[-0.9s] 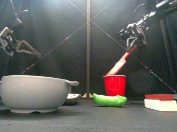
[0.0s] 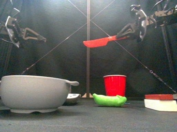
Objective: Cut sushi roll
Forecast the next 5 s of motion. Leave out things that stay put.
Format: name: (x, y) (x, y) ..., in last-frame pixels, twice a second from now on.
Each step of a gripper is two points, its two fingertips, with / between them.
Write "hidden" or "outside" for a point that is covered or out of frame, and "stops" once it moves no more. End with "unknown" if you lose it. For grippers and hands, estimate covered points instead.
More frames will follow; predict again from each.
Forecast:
red plastic knife: (103, 42) (88, 43) (67, 47) (67, 50) (69, 52) (71, 52) (71, 52) (72, 54) (74, 54) (76, 53) (78, 53)
robot's left gripper: (43, 39)/(42, 37) (46, 35)/(44, 29) (44, 38)/(40, 34) (47, 40)/(43, 36) (52, 36)/(48, 32) (54, 44)/(51, 40) (54, 51)/(52, 49) (55, 51)/(54, 50) (55, 54)/(54, 54) (60, 53)/(60, 52) (62, 47)/(62, 46)
robot's right gripper: (119, 36)/(119, 37) (106, 36)/(106, 37) (89, 43)/(89, 43) (88, 43)/(88, 44) (89, 45)/(89, 46) (90, 46)/(90, 47) (90, 46)/(90, 47) (90, 46)/(90, 47) (89, 51)/(90, 52) (93, 52)/(93, 53) (92, 52)/(92, 53)

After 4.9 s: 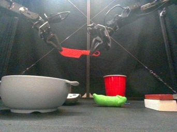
red plastic knife: (78, 53) (76, 56) (75, 60) (74, 62) (75, 64) (73, 70) (72, 76) (72, 80) (71, 82) (71, 86) (71, 88)
robot's left gripper: (62, 47)/(62, 47) (60, 52)/(59, 51) (56, 57)/(55, 56) (55, 62)/(54, 61) (54, 62)/(54, 61) (52, 67)/(52, 66) (51, 73)/(50, 73) (51, 77)/(50, 77) (51, 79)/(50, 78) (50, 83)/(49, 83) (50, 84)/(49, 84)
robot's right gripper: (92, 52)/(93, 52) (90, 58)/(91, 59) (92, 57)/(92, 58) (92, 61)/(92, 62) (92, 61)/(92, 62) (91, 67)/(92, 68) (91, 74)/(91, 74) (91, 76)/(91, 77) (90, 79)/(90, 79) (90, 82)/(91, 83) (89, 85)/(89, 85)

